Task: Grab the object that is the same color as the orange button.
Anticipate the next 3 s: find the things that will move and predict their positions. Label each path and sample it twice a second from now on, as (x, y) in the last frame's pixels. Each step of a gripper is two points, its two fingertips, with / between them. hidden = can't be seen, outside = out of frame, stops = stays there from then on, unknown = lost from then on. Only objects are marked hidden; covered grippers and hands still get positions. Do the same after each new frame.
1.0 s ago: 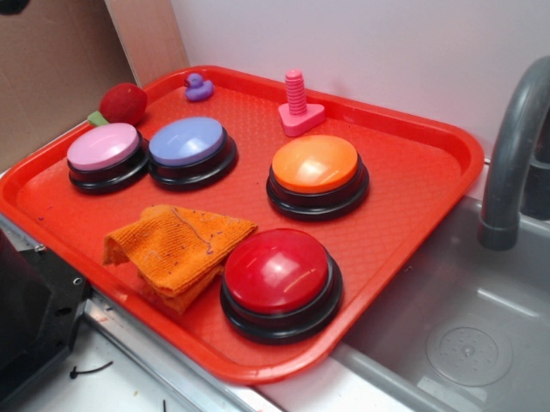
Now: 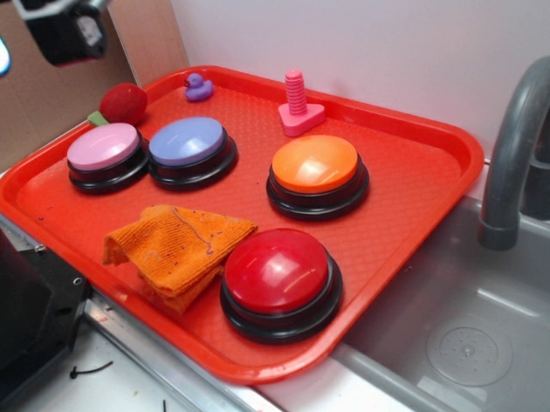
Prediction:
orange cloth: (175, 251) (176, 252) (179, 252) (191, 252) (181, 225) (139, 158) (97, 90)
robot's right gripper: (18, 103)/(92, 88) (100, 208)/(178, 177) (150, 256)/(223, 233) (173, 272)/(239, 251) (187, 268)/(223, 257) (165, 225)/(190, 222) (142, 113)/(164, 115)

